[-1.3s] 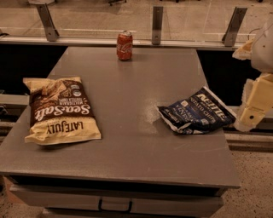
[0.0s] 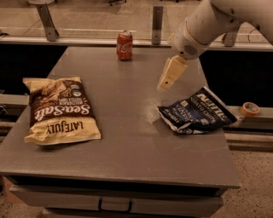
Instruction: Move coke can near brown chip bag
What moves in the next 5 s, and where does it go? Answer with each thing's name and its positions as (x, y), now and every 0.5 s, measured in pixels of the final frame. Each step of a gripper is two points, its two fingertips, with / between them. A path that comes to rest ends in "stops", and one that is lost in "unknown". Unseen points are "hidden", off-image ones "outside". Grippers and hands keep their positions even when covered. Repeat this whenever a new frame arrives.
red coke can: (125, 46) (125, 46) (125, 46) (125, 46) (125, 46) (125, 46) (123, 46) (121, 46) (119, 45) (118, 43) (114, 48)
robot gripper: (161, 89)/(170, 40) (150, 82)/(162, 39) (139, 76)/(155, 37) (124, 65)/(140, 36) (118, 58)/(129, 37) (118, 56)/(126, 38) (115, 52)/(121, 38) (111, 47)/(117, 39) (109, 44)/(114, 38) (107, 43)/(112, 37) (104, 47)/(109, 41)

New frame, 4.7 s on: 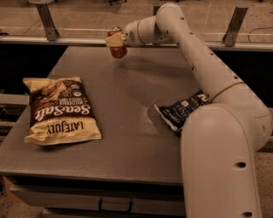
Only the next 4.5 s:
red coke can: (117, 43) (113, 51) (109, 59) (100, 65) (97, 68) (95, 69) (90, 72) (88, 73) stops
robot gripper: (107, 42)/(112, 36) (102, 50)/(108, 44) (98, 59)/(104, 52) (88, 66)/(94, 58) (85, 68)/(92, 60) (83, 71)/(91, 61) (77, 79)/(87, 61) (72, 87)/(86, 64) (78, 83)/(93, 62) (108, 52)/(134, 24)

